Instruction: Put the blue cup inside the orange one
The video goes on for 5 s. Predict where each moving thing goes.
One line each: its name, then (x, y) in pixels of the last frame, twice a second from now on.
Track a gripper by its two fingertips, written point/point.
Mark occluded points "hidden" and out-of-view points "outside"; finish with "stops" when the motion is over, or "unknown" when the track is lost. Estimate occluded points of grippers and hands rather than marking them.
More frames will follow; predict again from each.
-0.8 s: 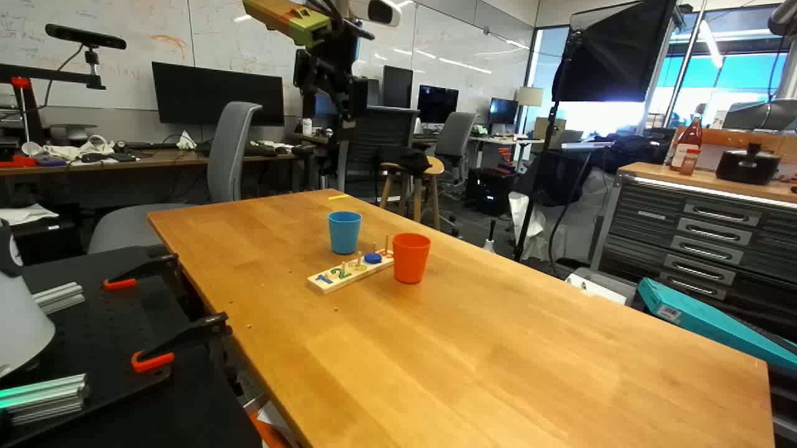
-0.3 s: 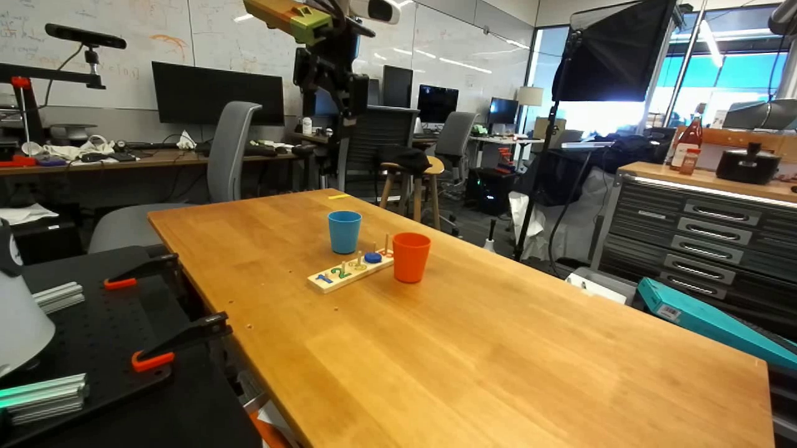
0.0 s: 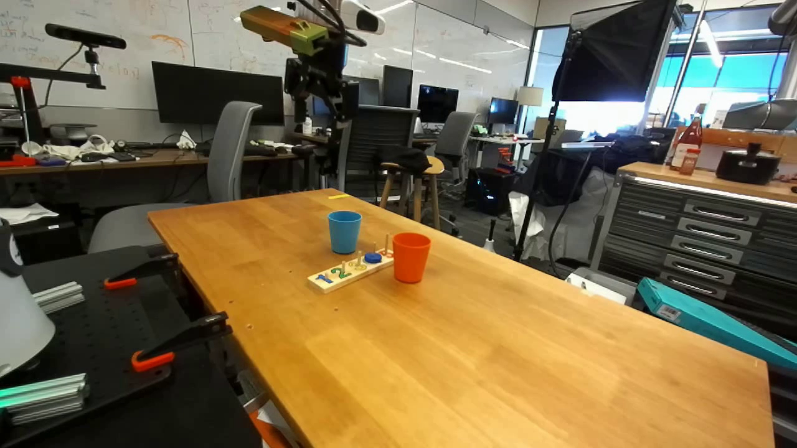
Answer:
blue cup: (345, 231) (345, 231) (345, 231) (345, 231) (343, 231) (354, 230) (377, 213) (407, 201) (418, 210) (411, 223) (407, 226)
gripper: (336, 141)/(302, 125) (324, 165)/(290, 155) (333, 202)/(298, 195) (335, 219)/(301, 214) (332, 229)/(315, 227) (340, 225)/(338, 225) (364, 210)/(363, 210) (396, 192)/(394, 192) (411, 207)/(409, 206) (396, 220)/(394, 220) (392, 220)/(390, 220)

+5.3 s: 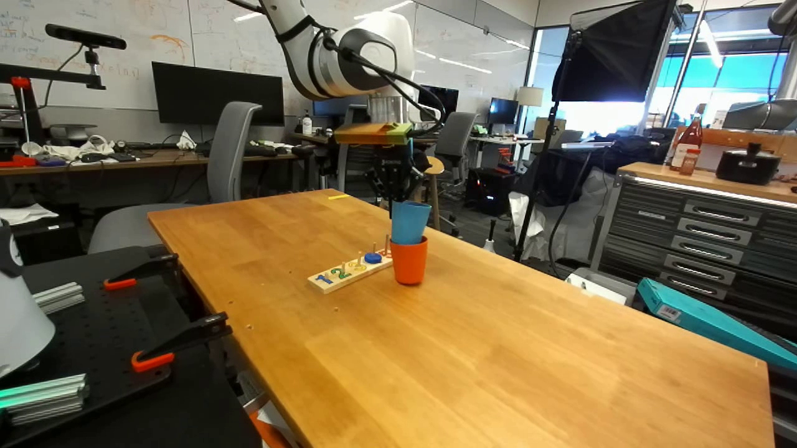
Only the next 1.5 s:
blue cup: (410, 225) (411, 233) (411, 241) (412, 249)
gripper: (397, 219)/(395, 219) (413, 218)/(395, 216) (423, 197)/(388, 192) (428, 176)/(393, 172)

